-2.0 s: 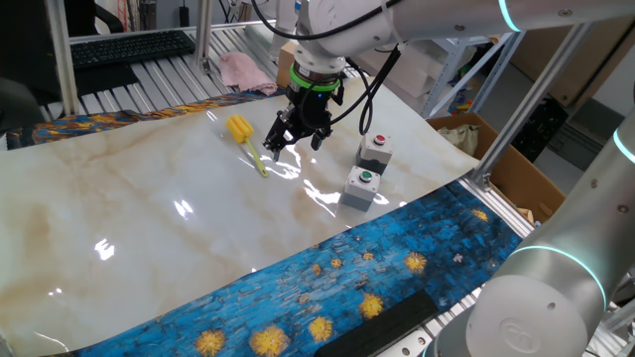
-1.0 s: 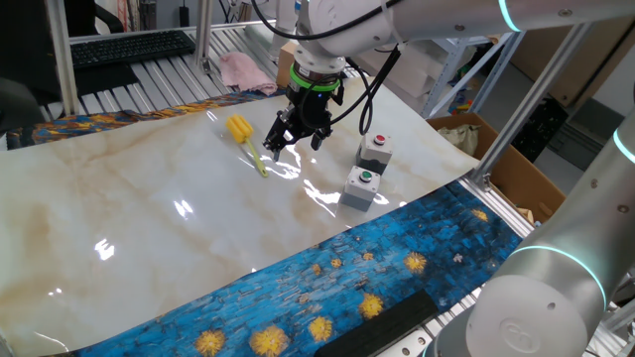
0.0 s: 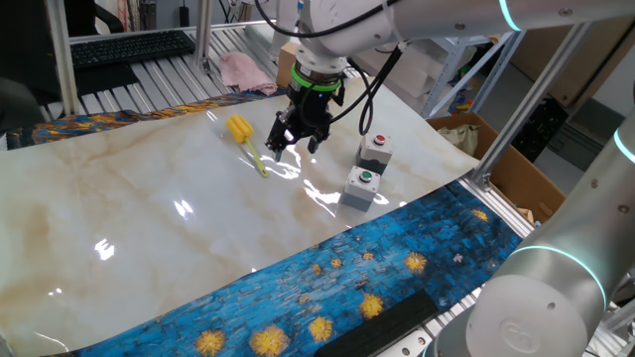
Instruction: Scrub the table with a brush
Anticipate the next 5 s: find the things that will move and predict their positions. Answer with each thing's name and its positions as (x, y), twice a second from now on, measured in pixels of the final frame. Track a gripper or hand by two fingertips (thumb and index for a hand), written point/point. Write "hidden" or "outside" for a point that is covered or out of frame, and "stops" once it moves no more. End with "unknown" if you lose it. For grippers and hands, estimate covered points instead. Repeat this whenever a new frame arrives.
gripper: (274, 159)/(310, 150) (281, 160)/(302, 156) (289, 159)/(292, 159) stops

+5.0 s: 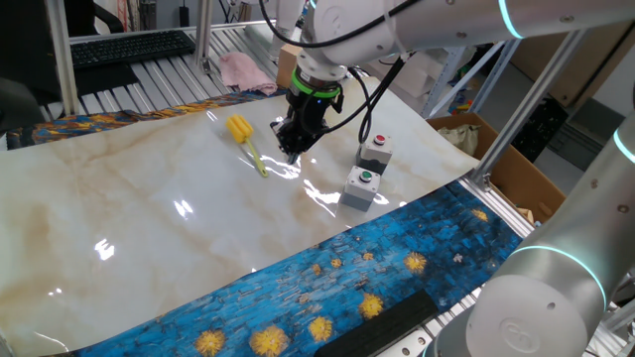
gripper: (287, 162)/(287, 162) (278, 162)/(278, 162) (271, 159)/(271, 159) (266, 152)/(266, 152) (265, 147)/(265, 147) (265, 148)/(265, 148) (265, 148)/(265, 148) (266, 149)/(266, 149) (266, 148)/(266, 148) (263, 150)/(266, 150) (253, 151)/(268, 149)

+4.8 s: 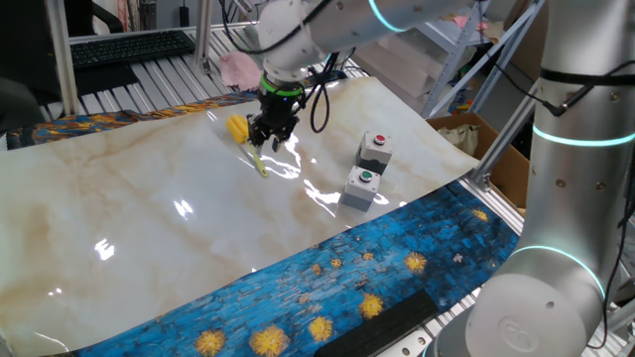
yellow sponge brush with green handle: (247, 143) (247, 143) (247, 143) (247, 143) (247, 143) (247, 143) (247, 143) (248, 143) (247, 140) (255, 141) (266, 144)
gripper: (259, 152)/(270, 150) (251, 149)/(265, 147) (252, 146)/(259, 145) (246, 146)/(259, 143) (244, 145)/(257, 143) (242, 146)/(256, 143) (244, 146)/(254, 145) (248, 146)/(250, 145) (248, 144)/(250, 144) (258, 145)/(260, 145) (269, 150)/(271, 149)

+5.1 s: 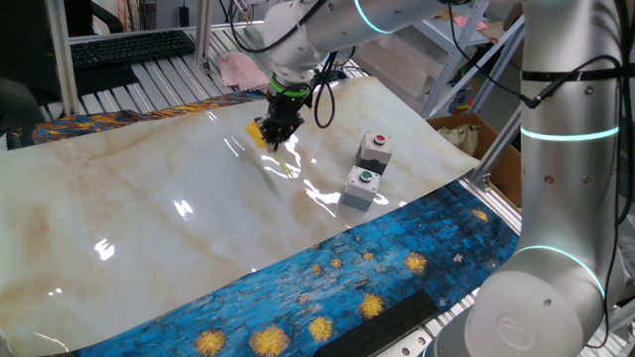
yellow sponge brush with green handle: (268, 145) (267, 147) (266, 150) (265, 153) (264, 155) (260, 157) (255, 159) (251, 161) (243, 166) (237, 170) (229, 175)
gripper: (270, 150)/(272, 150) (269, 151)/(271, 150) (269, 155)/(271, 155) (267, 158)/(269, 158) (266, 159)/(268, 159) (263, 161)/(265, 161) (257, 164)/(259, 163) (250, 167)/(252, 166) (243, 170)/(245, 170) (237, 176)/(239, 176) (229, 180)/(231, 180)

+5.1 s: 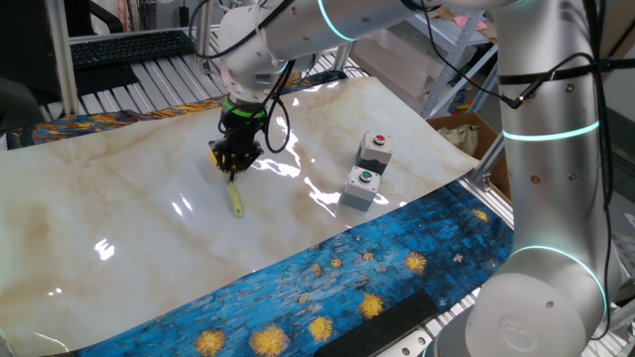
yellow sponge brush with green handle: (227, 177) (223, 179) (223, 179) (227, 176) (239, 169) (258, 164) (260, 169) stops
human hand: outside outside outside outside outside outside outside (107, 12)/(118, 8) (129, 16)/(143, 12) (151, 24)/(167, 23) (157, 27)/(174, 27)
gripper: (227, 181)/(230, 181) (222, 184)/(225, 184) (222, 184)/(224, 183) (227, 179)/(229, 179) (242, 169)/(244, 169) (258, 168)/(260, 167) (260, 168)/(262, 168) (259, 170)/(265, 168) (250, 163)/(273, 160) (244, 153)/(282, 147) (246, 152)/(284, 146)

